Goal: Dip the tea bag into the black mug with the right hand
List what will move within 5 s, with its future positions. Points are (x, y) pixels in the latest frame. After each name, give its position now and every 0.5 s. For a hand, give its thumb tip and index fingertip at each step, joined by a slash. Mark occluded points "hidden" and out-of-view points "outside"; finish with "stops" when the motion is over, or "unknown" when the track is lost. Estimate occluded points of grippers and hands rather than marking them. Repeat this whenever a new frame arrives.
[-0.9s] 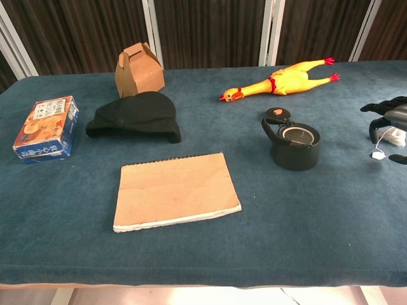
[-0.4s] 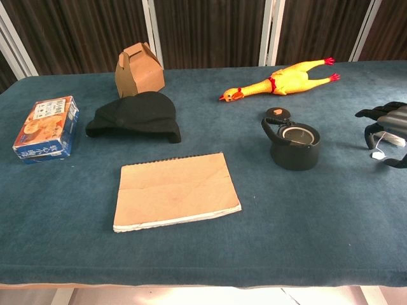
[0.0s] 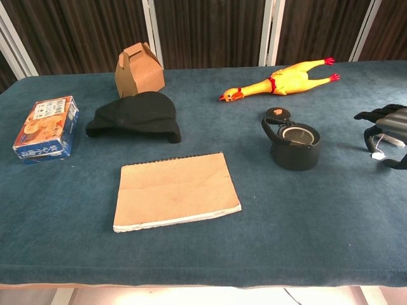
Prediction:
white tea bag: (392, 135) (392, 135) (392, 135) (391, 136) (352, 150) (352, 121) (319, 125) (299, 126) (297, 131) stops
right robot hand: (383, 162)/(373, 151) (383, 162)/(376, 154) (383, 159)/(380, 151) (384, 125)/(382, 117) (391, 79)/(390, 70) (373, 48)/(371, 38) (341, 43)/(341, 32) (323, 48)/(323, 37) (320, 63)/(319, 53) (328, 96)/(326, 86) (351, 132)/(346, 122)

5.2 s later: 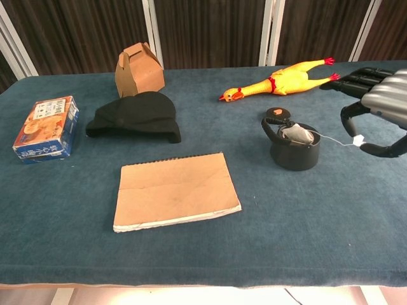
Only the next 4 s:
right robot hand: (361, 146)/(355, 136) (366, 150)/(335, 123) (336, 116)/(315, 117) (321, 128)/(305, 131) (315, 139)/(300, 138) (312, 141)/(294, 136) (323, 133)/(302, 125) (355, 112)/(327, 96) outside

